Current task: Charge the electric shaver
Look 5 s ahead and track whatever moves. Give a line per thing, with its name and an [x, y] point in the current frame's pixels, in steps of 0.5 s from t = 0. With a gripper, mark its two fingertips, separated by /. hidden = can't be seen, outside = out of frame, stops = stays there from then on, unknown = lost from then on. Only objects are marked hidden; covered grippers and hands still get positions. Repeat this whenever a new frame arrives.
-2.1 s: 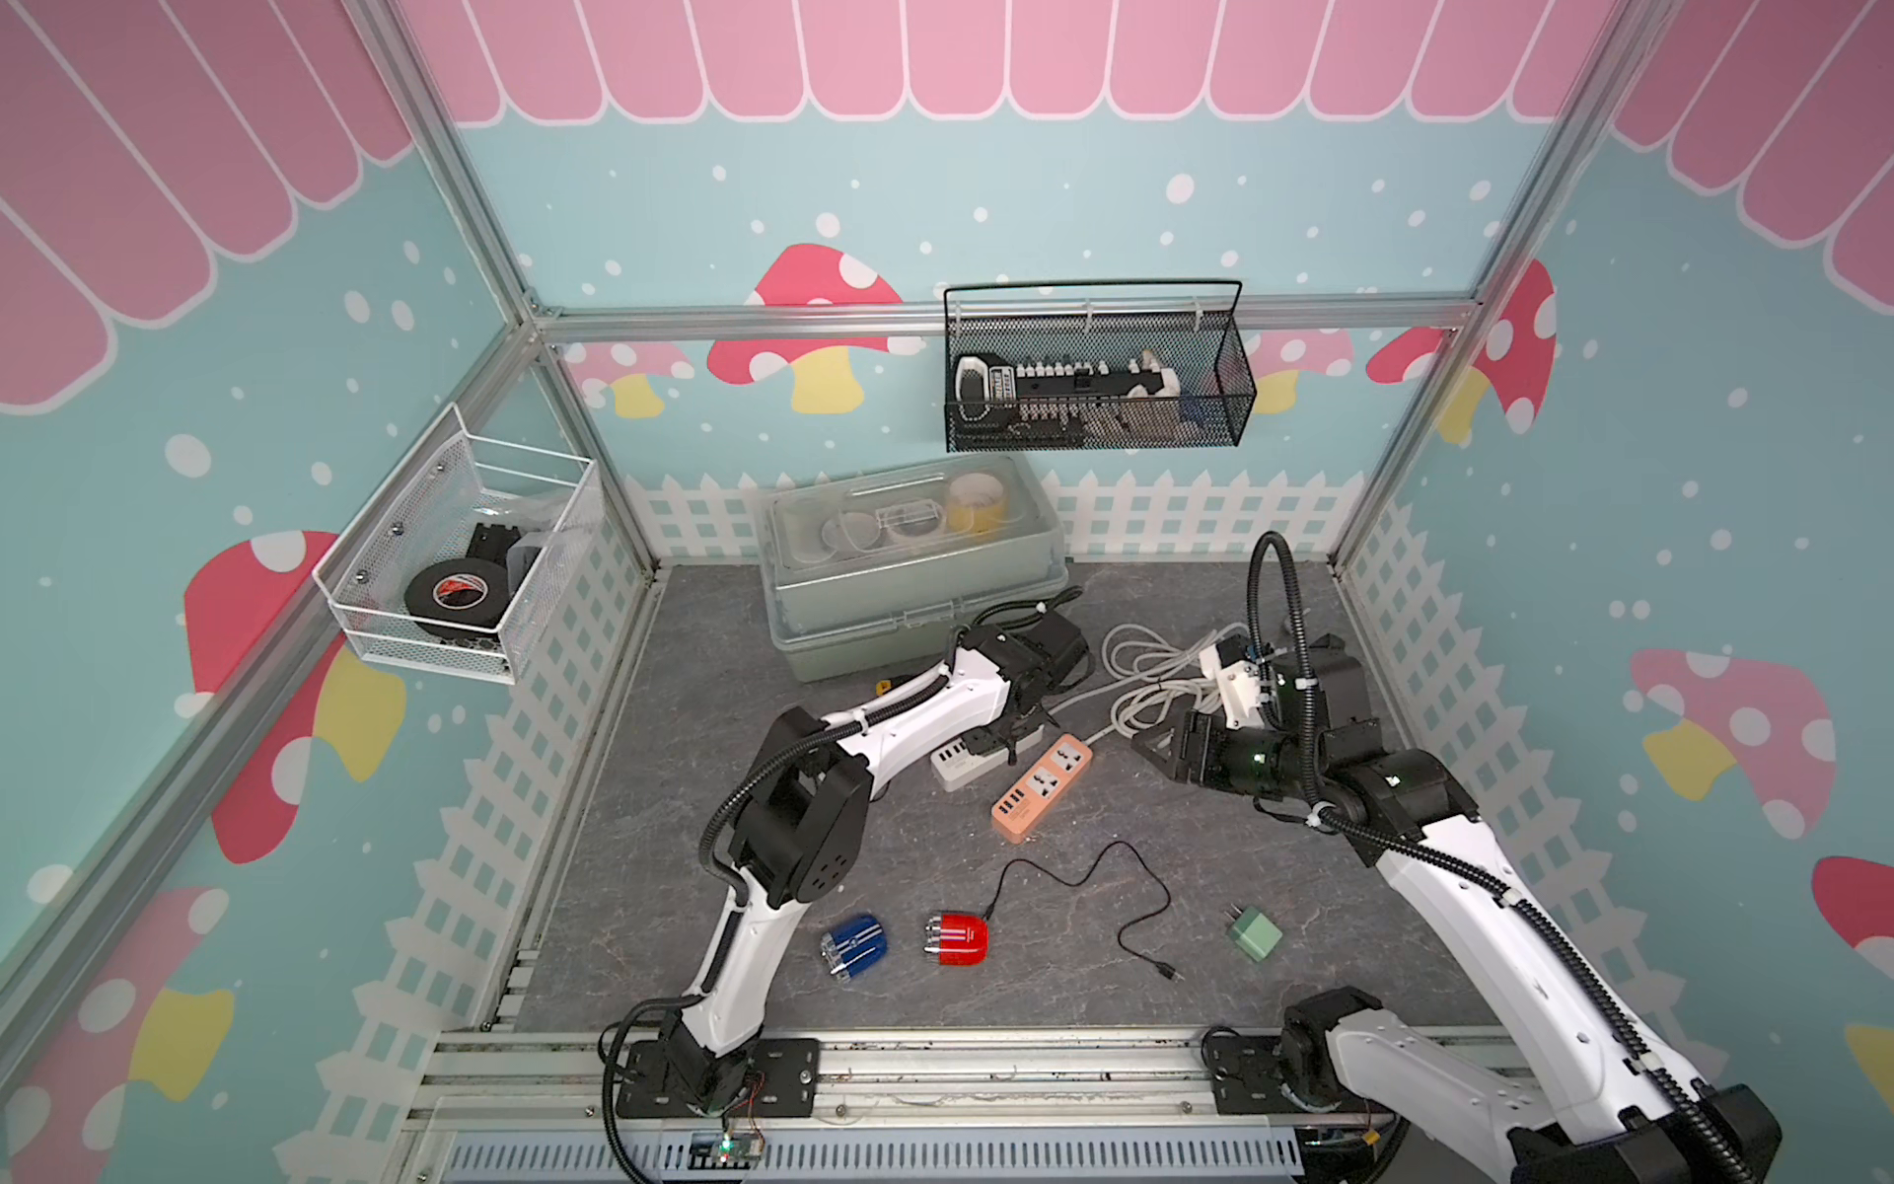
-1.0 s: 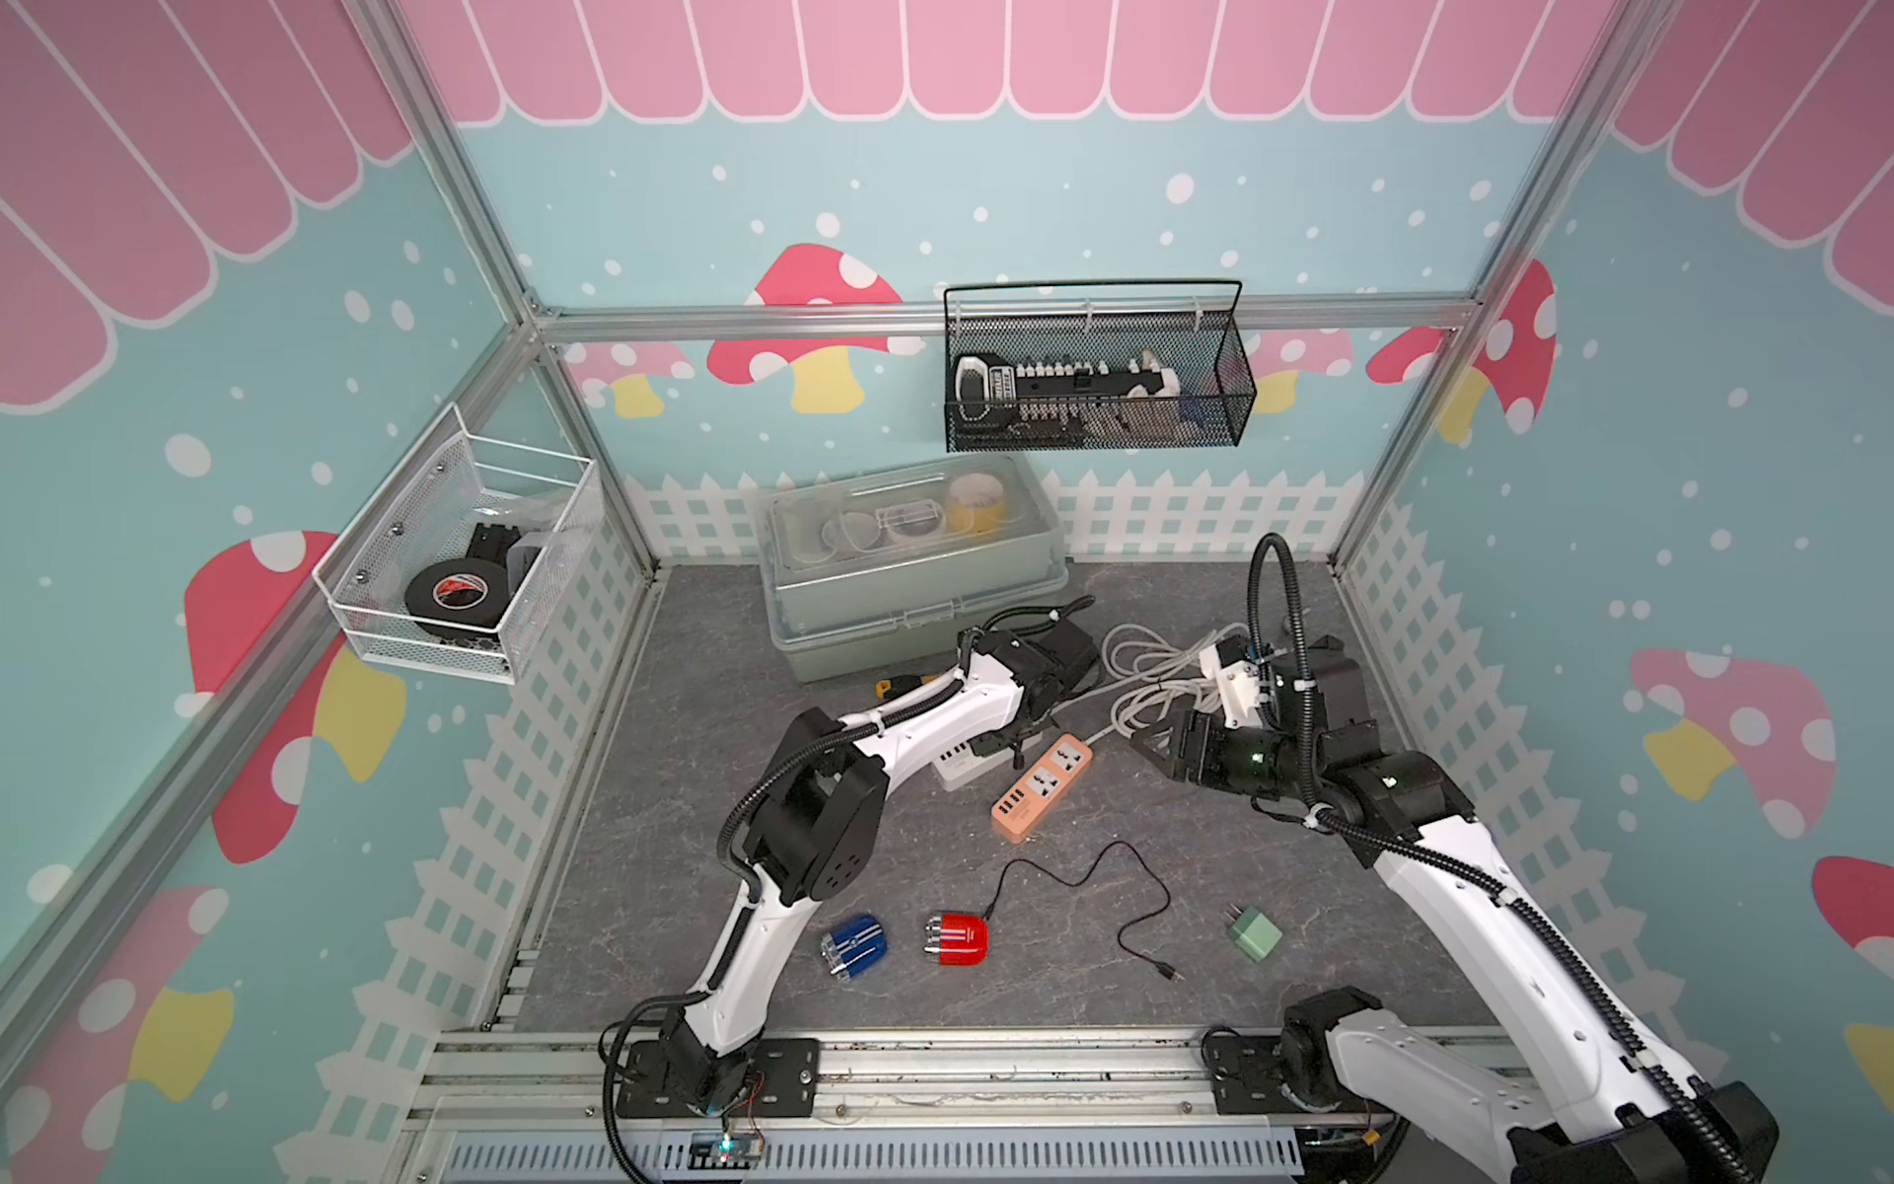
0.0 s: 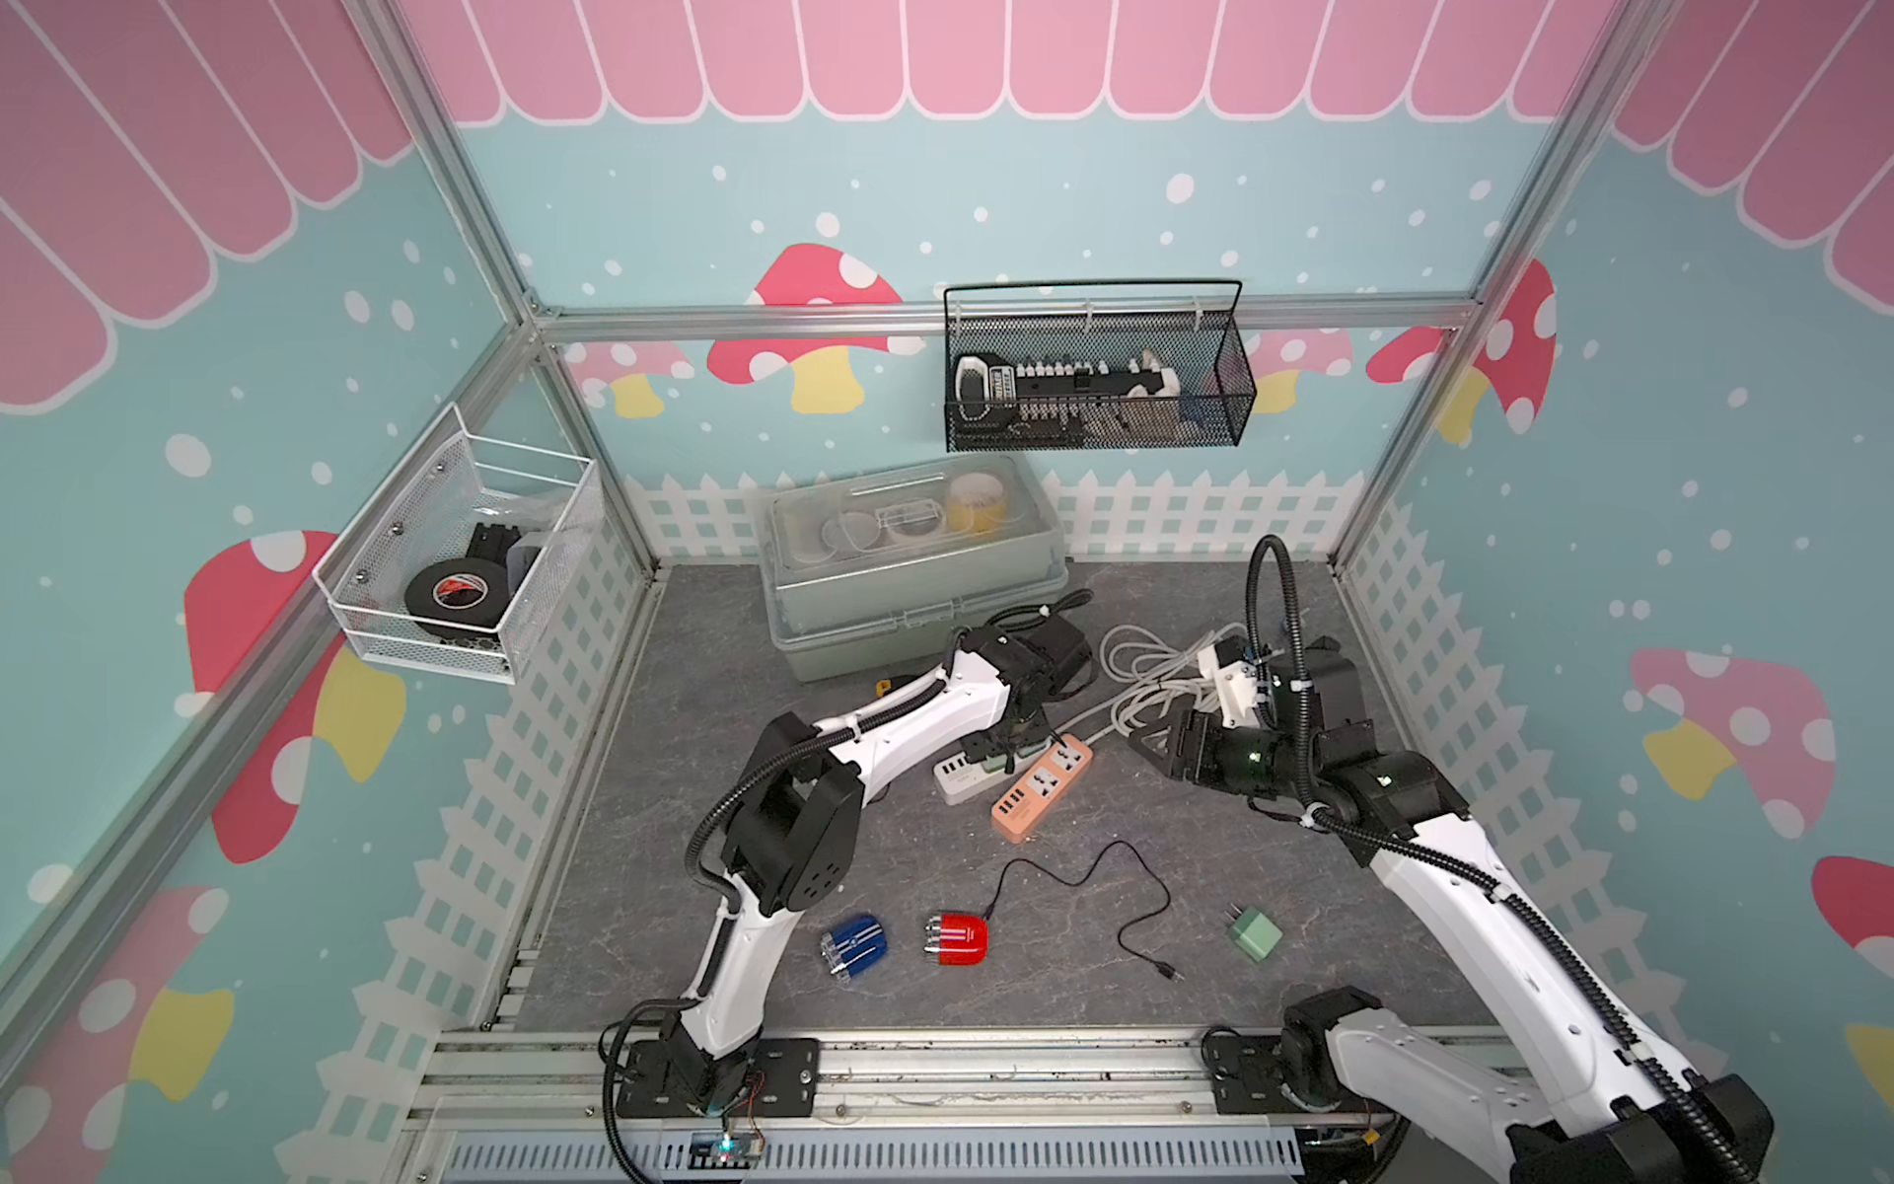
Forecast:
robot's left gripper: [977, 744]/[1012, 733] [976, 735]/[1013, 723] [902, 676]/[936, 656] [744, 820]/[761, 795] [751, 837]/[766, 808] [719, 827]/[733, 792] [720, 825]/[731, 792] [721, 826]/[732, 794] [791, 837]/[808, 788] [831, 807]/[844, 763] [845, 790]/[851, 769]
robot's right gripper: [1131, 738]/[1163, 748] [1130, 738]/[1162, 747] [1077, 738]/[1112, 733] [904, 795]/[928, 771] [821, 806]/[846, 783] [814, 799]/[840, 778] [810, 802]/[830, 786] [846, 800]/[847, 800] [874, 801]/[874, 801] stops

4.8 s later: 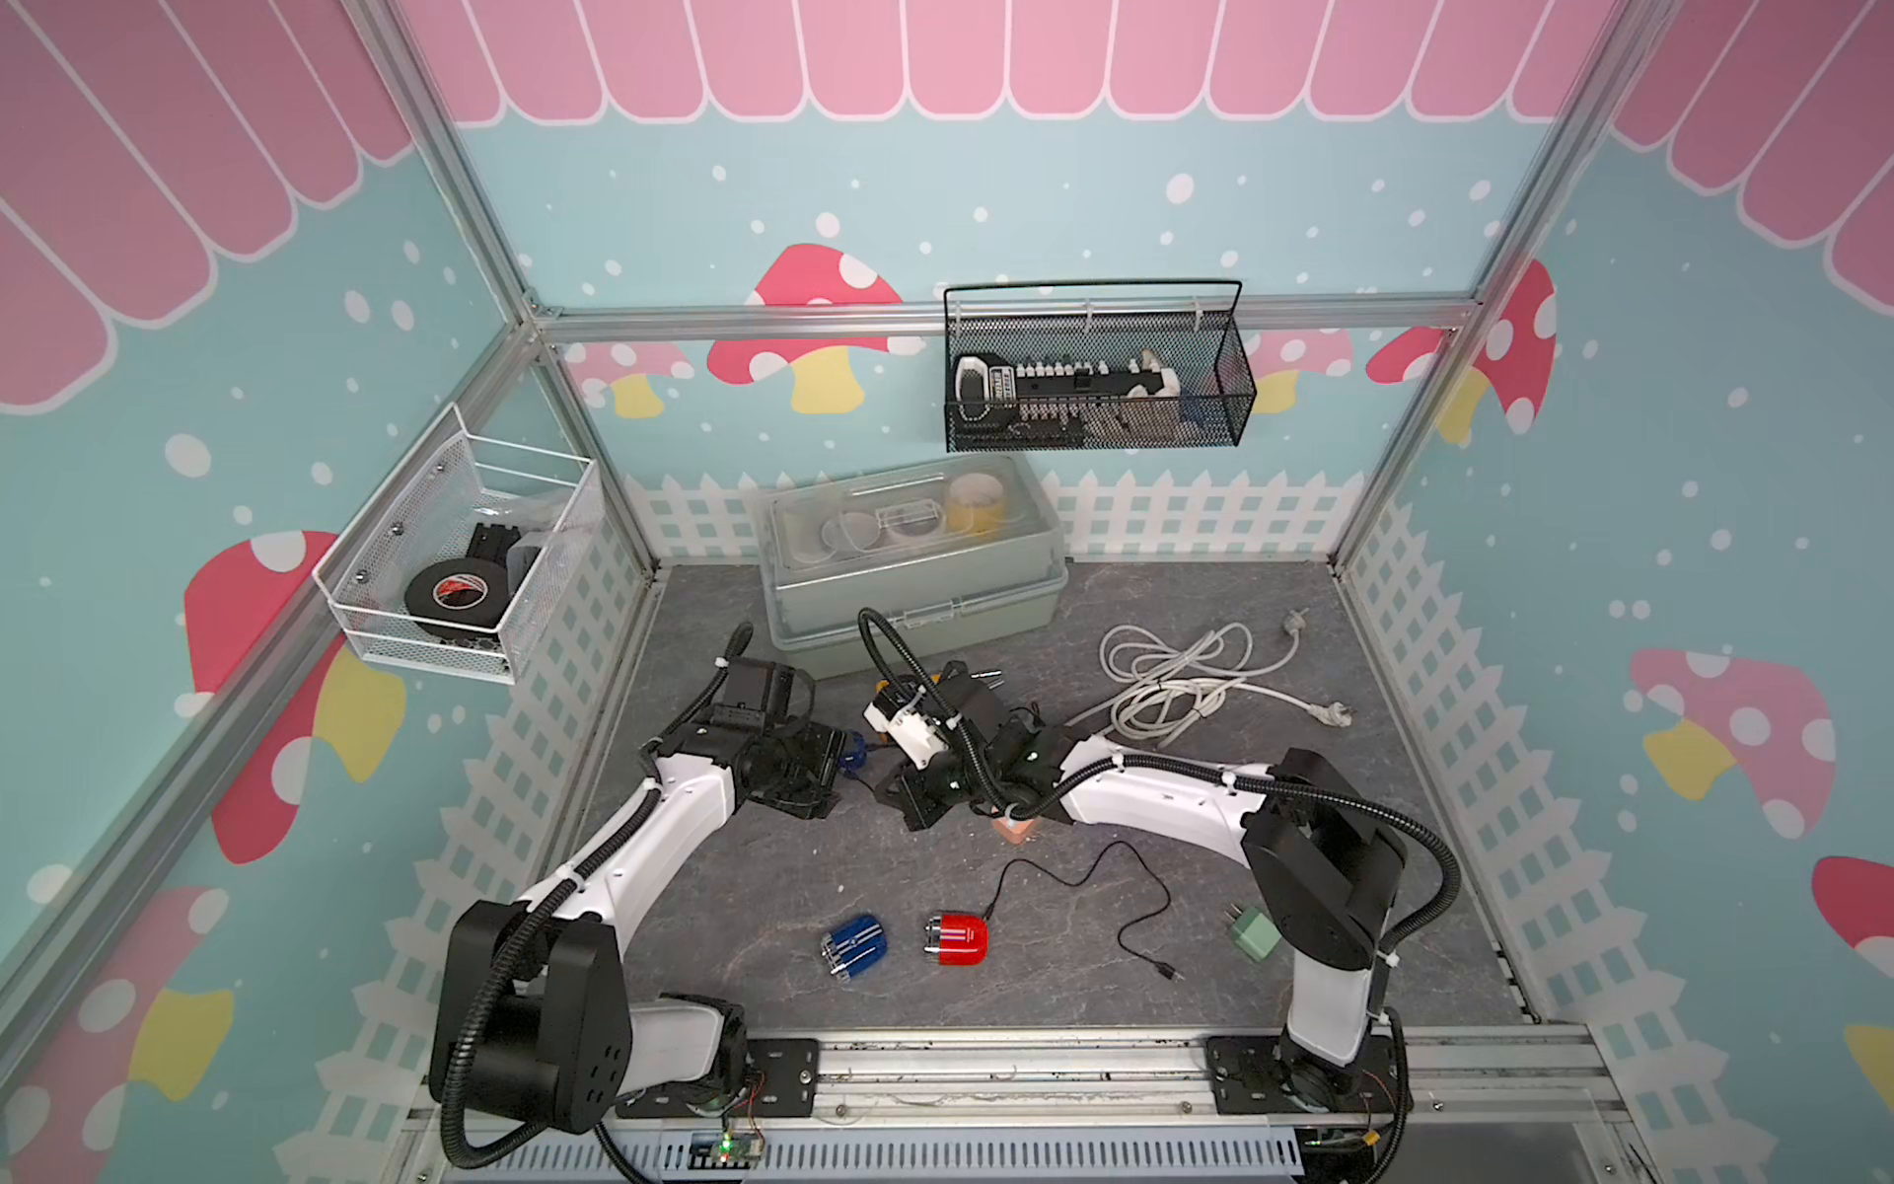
black charging cable: [900, 761] [900, 761] [907, 761] [913, 761] [914, 761] [914, 761] [898, 747] [909, 733] [925, 726] [937, 731] [944, 734]
robot's left gripper: [842, 791]/[854, 750] [846, 783]/[849, 773] [845, 782]/[849, 772] [850, 771]/[855, 754] [855, 760]/[856, 757] [855, 756]/[855, 755] [870, 693]/[870, 693] [905, 654]/[905, 654] [915, 649]/[915, 649] [922, 663]/[924, 650] [927, 668]/[927, 667]
robot's right gripper: [876, 794]/[877, 794] [879, 794]/[880, 794] [885, 790]/[886, 790] [884, 782]/[885, 782] [876, 777]/[876, 777] [882, 775]/[893, 776] [890, 693]/[904, 708] [903, 667]/[911, 683] [914, 663]/[914, 665] [928, 681]/[928, 682] [930, 684]/[930, 684]

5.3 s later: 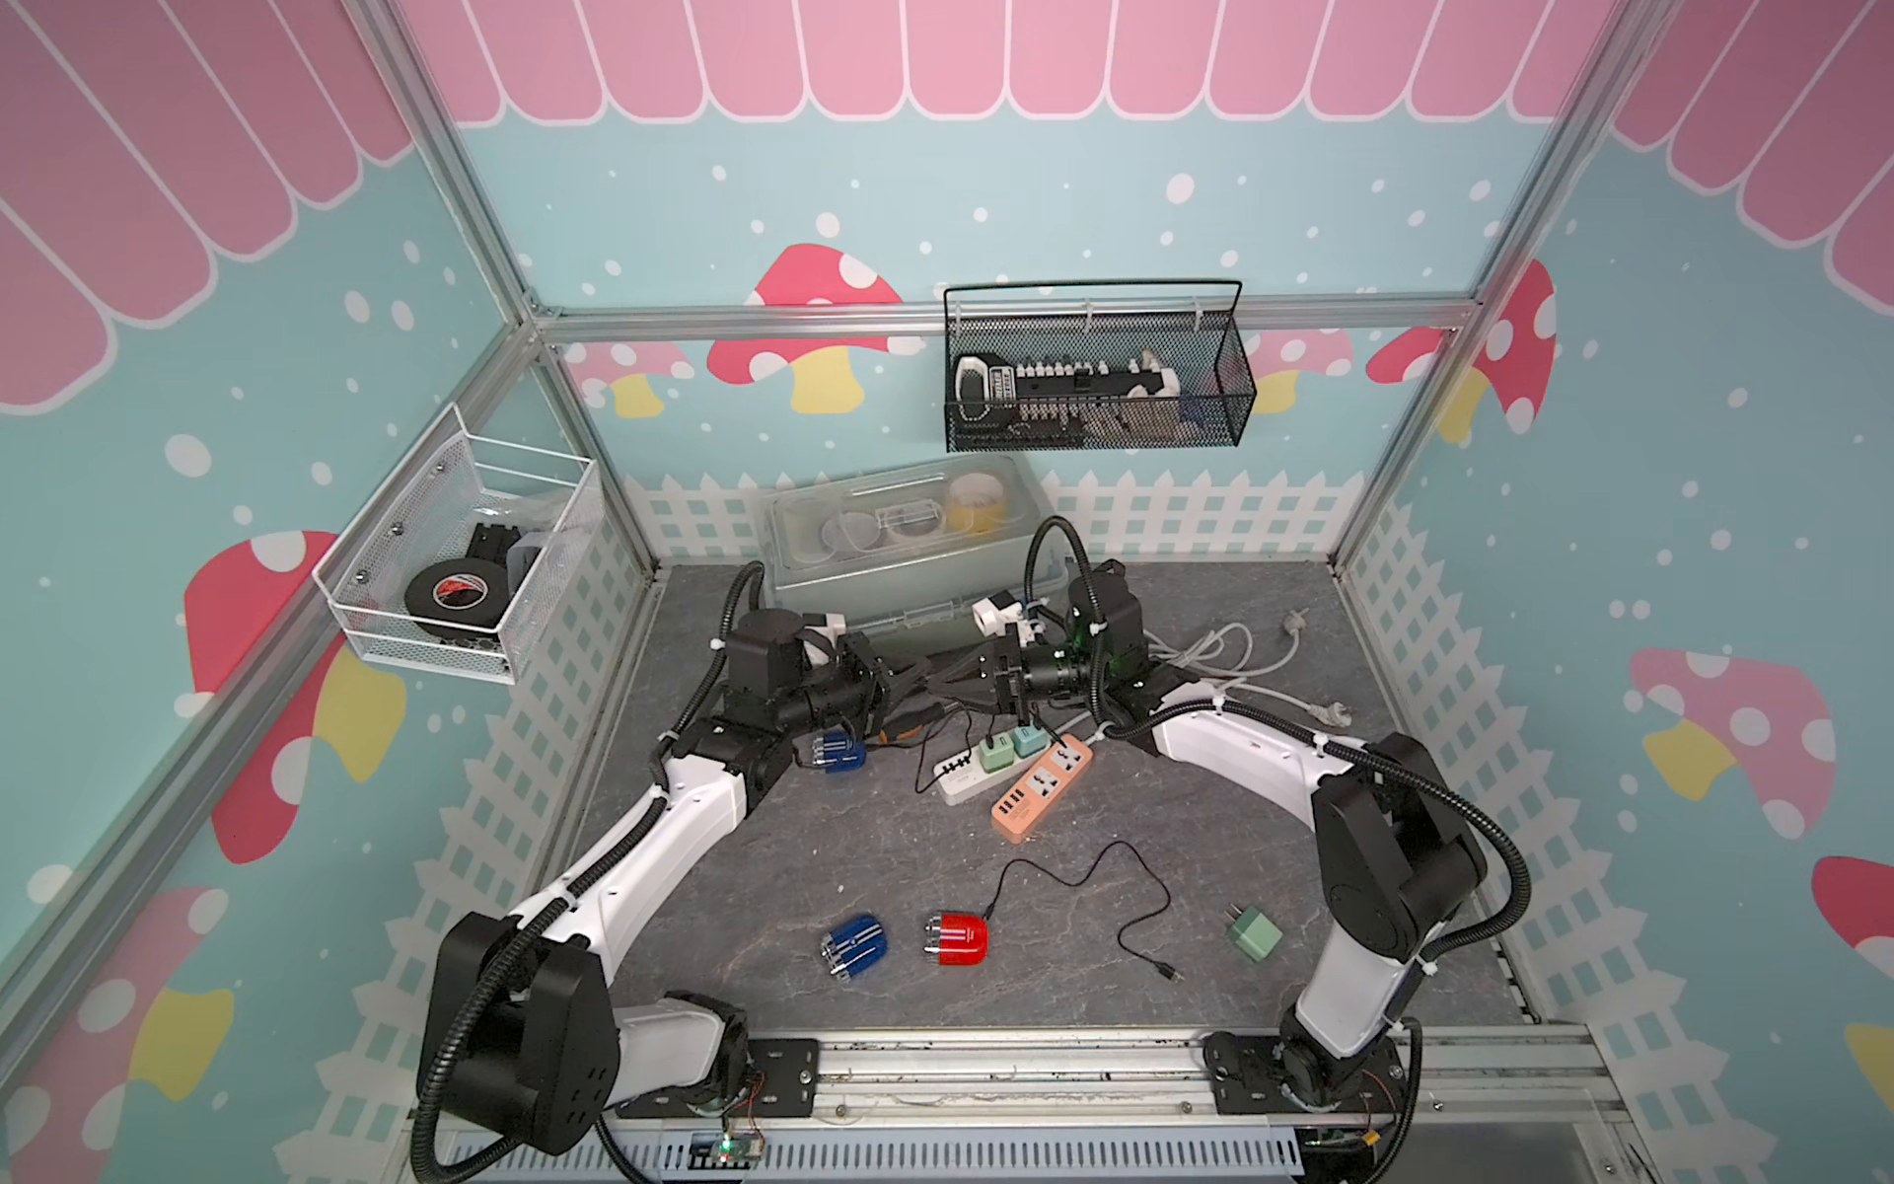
black charging cable: [944, 734] [944, 734] [946, 734] [948, 734] [949, 734] [950, 734] [975, 743] [986, 748] stops
robot's left gripper: [927, 667]/[927, 666] [924, 664]/[924, 663] [925, 659]/[925, 659] [925, 656]/[925, 656] [926, 657]/[926, 656] [925, 664]/[927, 653] [856, 777]/[862, 736] [866, 946]/[891, 878] [871, 961]/[899, 886] [846, 957]/[868, 883] [832, 941]/[844, 874]
robot's right gripper: [930, 683]/[930, 684] [928, 660]/[931, 680] [923, 666]/[924, 681] [923, 665]/[923, 671] [922, 667]/[922, 673] [922, 671]/[922, 672] [952, 688]/[952, 688] [976, 711]/[977, 711] [980, 728]/[981, 729] stops

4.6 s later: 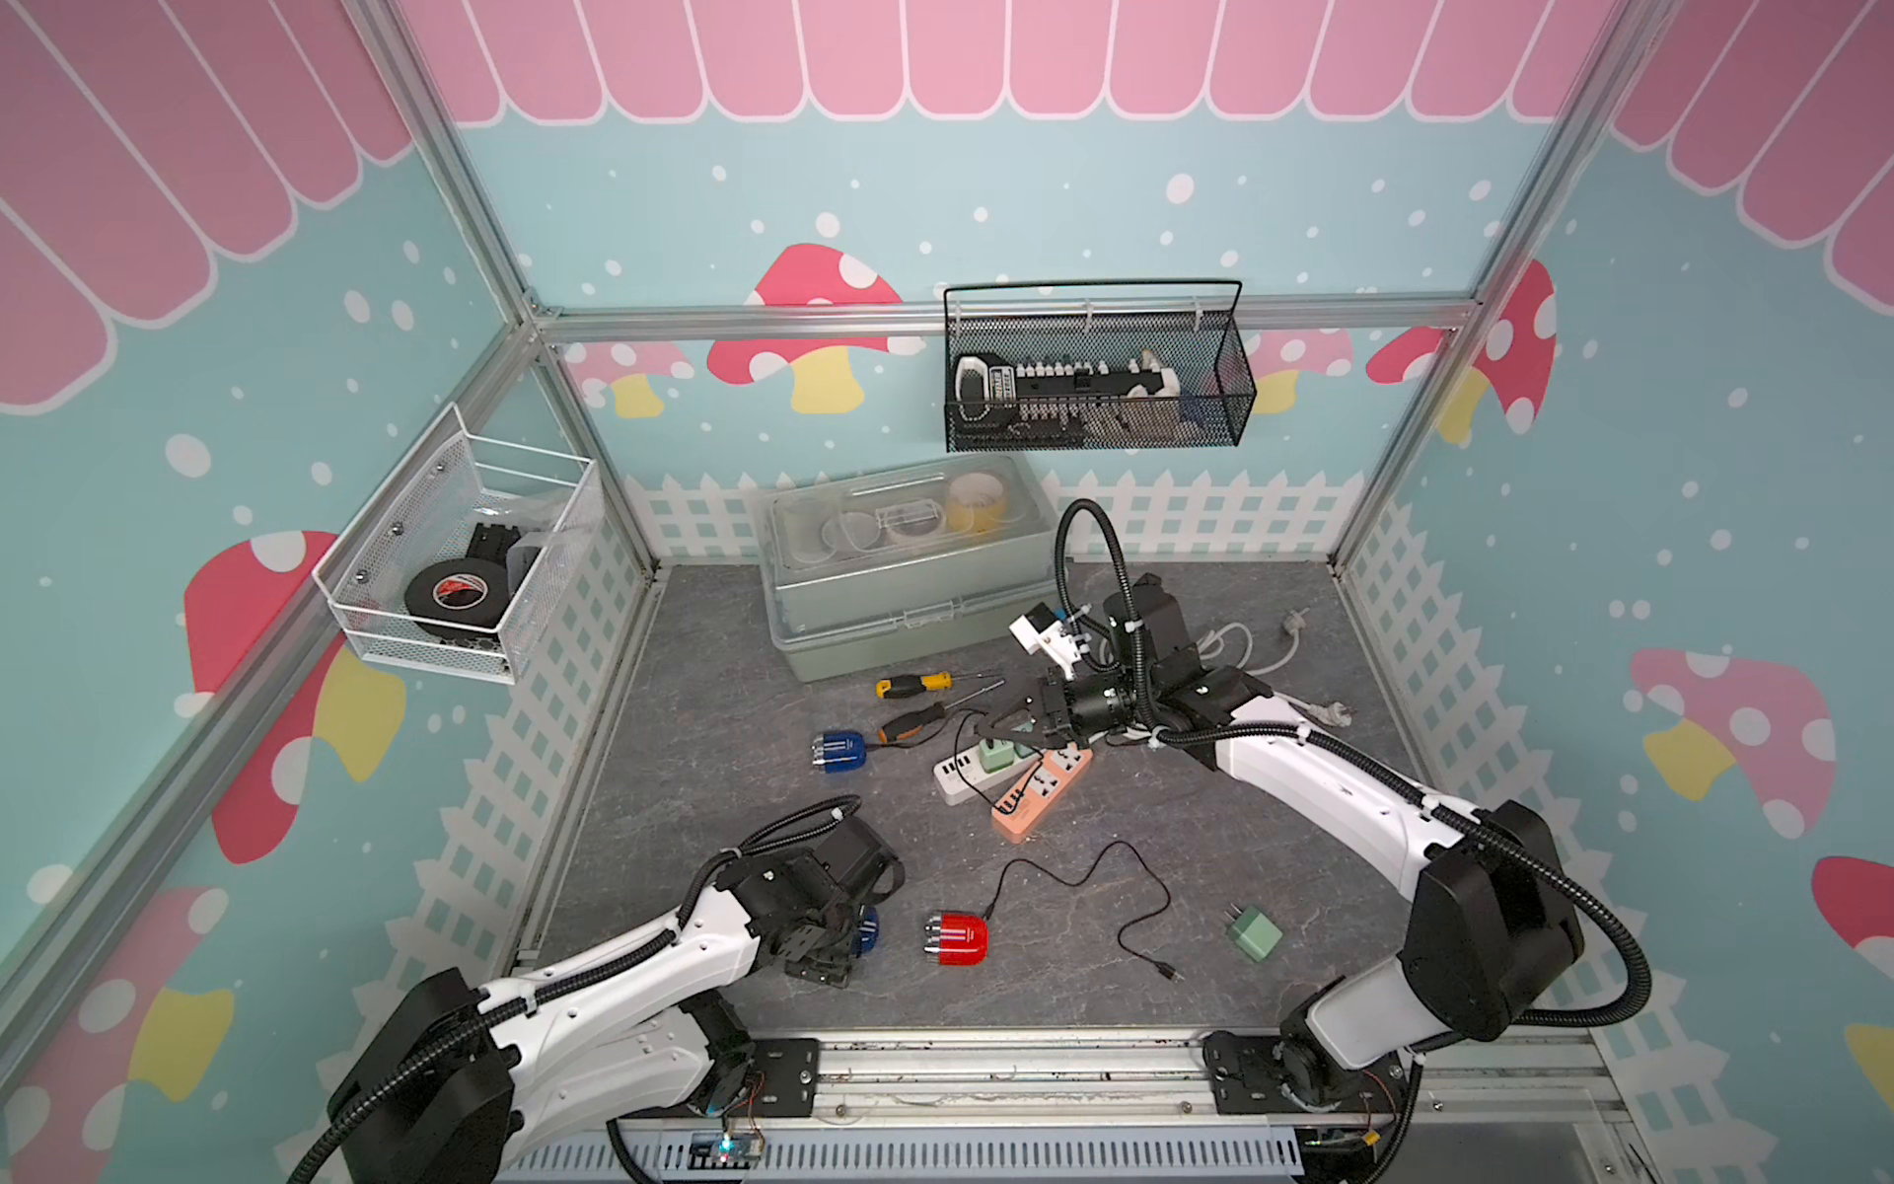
blue electric shaver: [852, 938] [852, 929] [852, 926] [855, 921] [858, 912] [879, 799] [900, 749] stops
robot's left gripper: [841, 953]/[861, 880] [832, 943]/[844, 876] [831, 948]/[845, 883] [837, 945]/[853, 887] [843, 932]/[853, 892] [866, 819]/[875, 777] [891, 769]/[899, 728] stops
robot's right gripper: [980, 728]/[980, 728] [979, 728]/[980, 728] [983, 743]/[984, 743] [989, 742]/[989, 742] [987, 737]/[988, 737] [986, 744]/[987, 744] [952, 739]/[952, 739] [939, 741]/[939, 741] stops

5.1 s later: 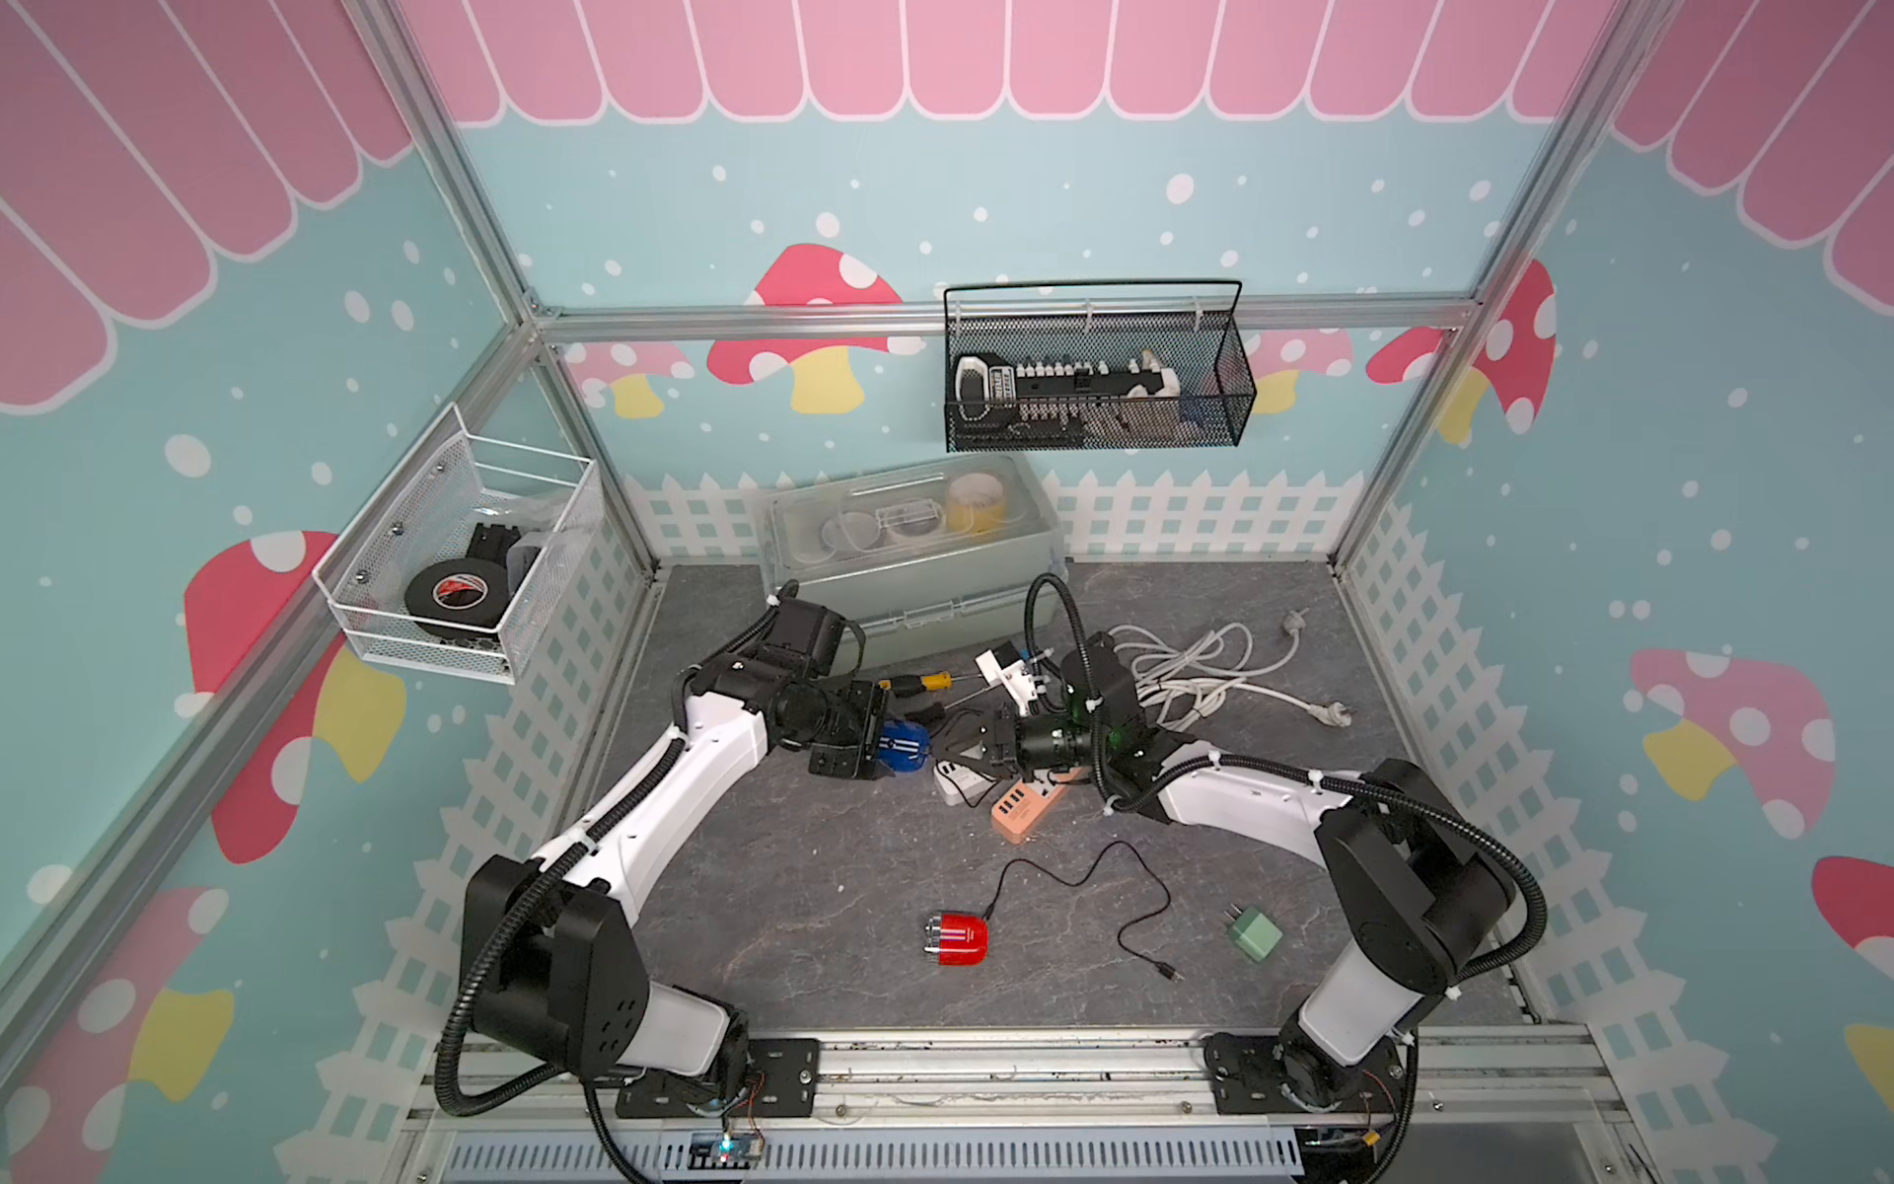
blue electric shaver: [903, 743] [903, 752] [903, 747] [897, 748] [897, 752] [873, 768] [830, 792] [813, 835] stops
black charging cable: [968, 761] [968, 761] [968, 761] [966, 762] [965, 764] [958, 769] [946, 782] [941, 809] stops
robot's left gripper: [894, 767]/[902, 726] [894, 772]/[902, 731] [898, 770]/[904, 729] [892, 770]/[898, 729] [893, 774]/[898, 733] [895, 765]/[900, 723] [818, 815]/[822, 775] [799, 865]/[804, 827] [803, 868]/[809, 822] [799, 843]/[816, 782] [812, 813]/[842, 759]
robot's right gripper: [934, 749]/[934, 750] [936, 752]/[936, 753] [935, 751]/[936, 751] [928, 753]/[928, 753] [925, 758]/[925, 758] [947, 744]/[966, 748] [1038, 731]/[1067, 727] [1102, 768]/[1134, 764] [1138, 793]/[1172, 798] [1148, 819]/[1182, 826] [1151, 875]/[1181, 876]

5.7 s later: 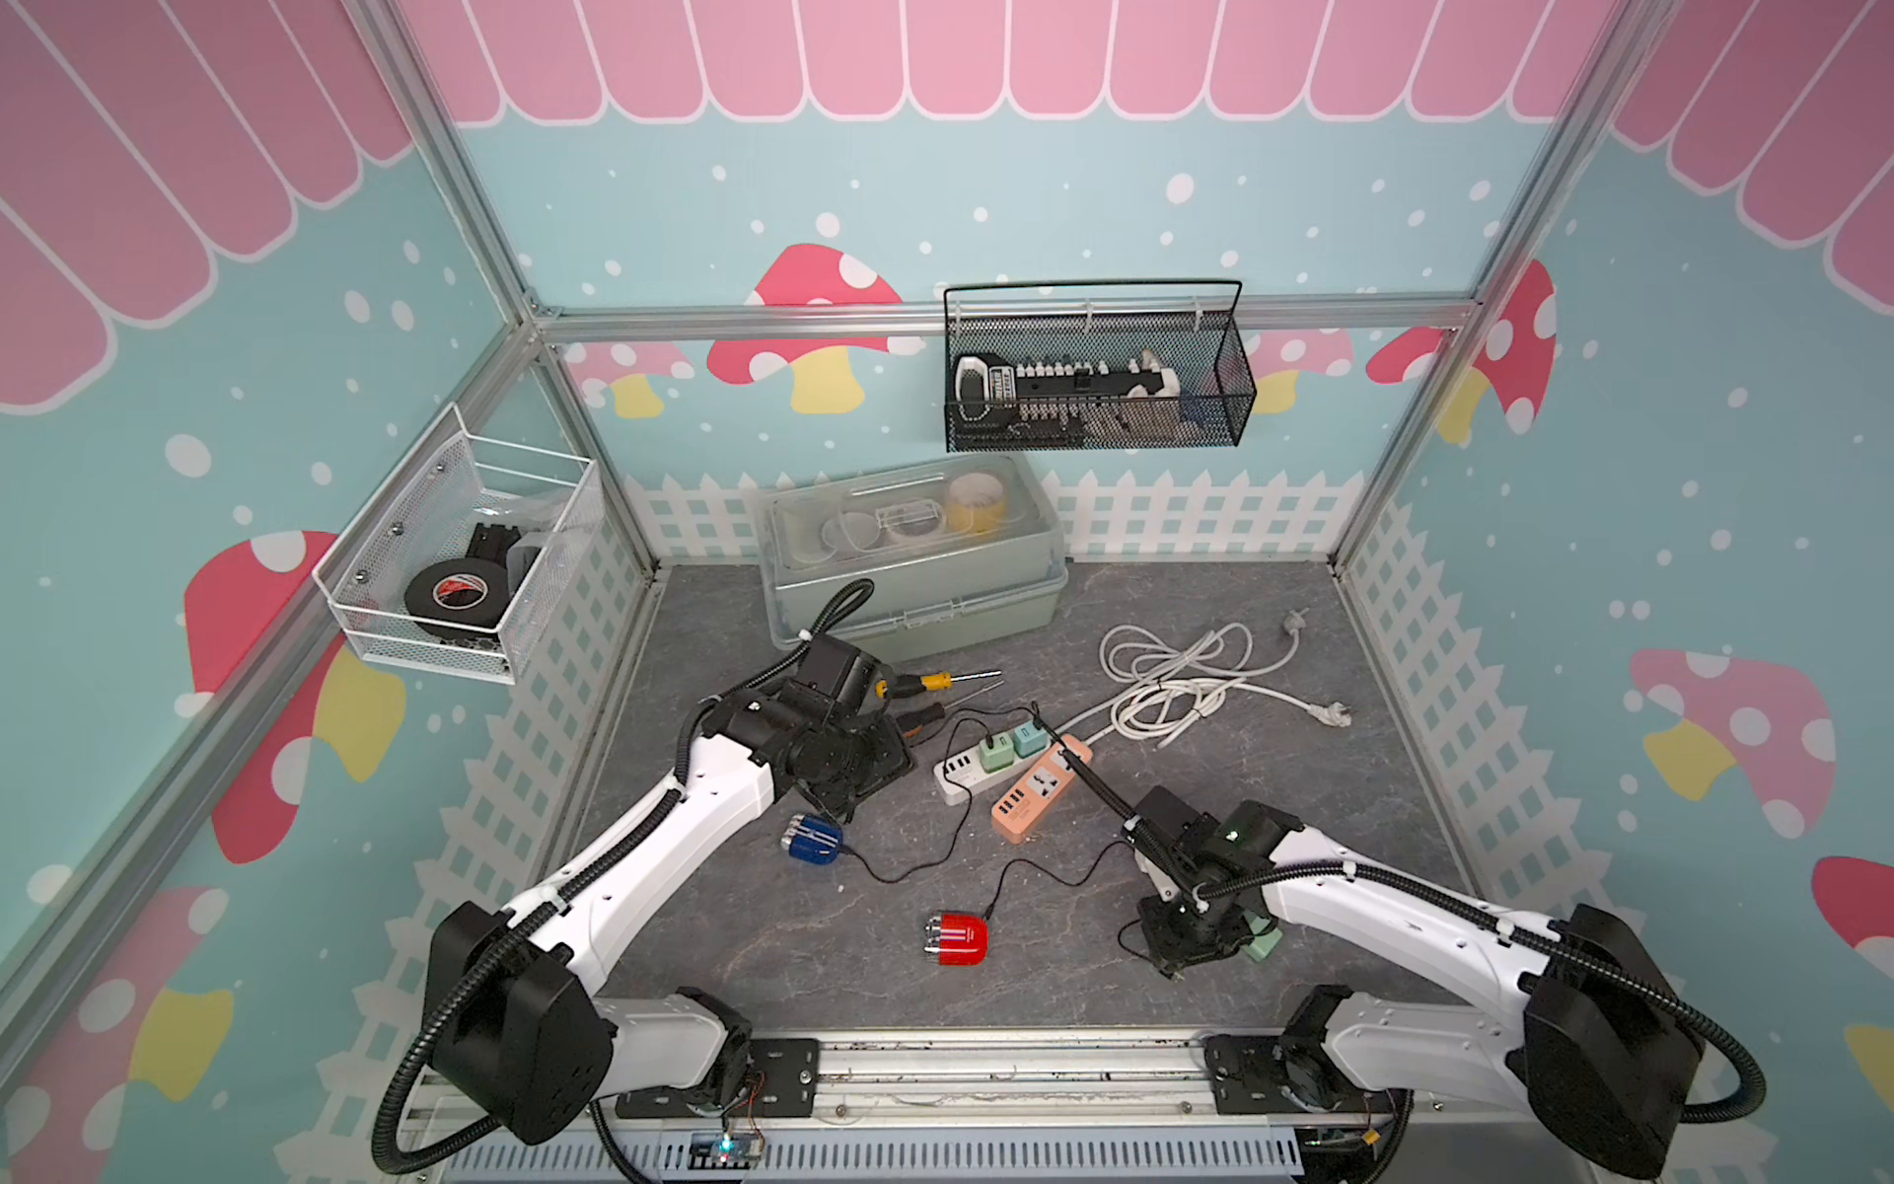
black USB cable: [1101, 891] [1101, 891] [1097, 888] [1072, 854] [1039, 801] [1034, 786] [1033, 784] [1016, 770] stops
robot's left gripper: [872, 788]/[914, 761] [874, 786]/[914, 760] [873, 784]/[912, 758] [910, 749]/[946, 719] [1038, 701]/[1065, 676] [1060, 708]/[1079, 693] [1068, 705]/[1068, 704] [1021, 662]/[1021, 662] stops
robot's right gripper: [1155, 961]/[1184, 954] [1155, 974]/[1186, 966] [1162, 971]/[1168, 970] [1119, 862]/[1120, 862] [1071, 752]/[1071, 752] [1058, 722]/[1059, 723] [1058, 717]/[1063, 722] [1064, 690]/[1070, 710] [1049, 670]/[1053, 686] stops

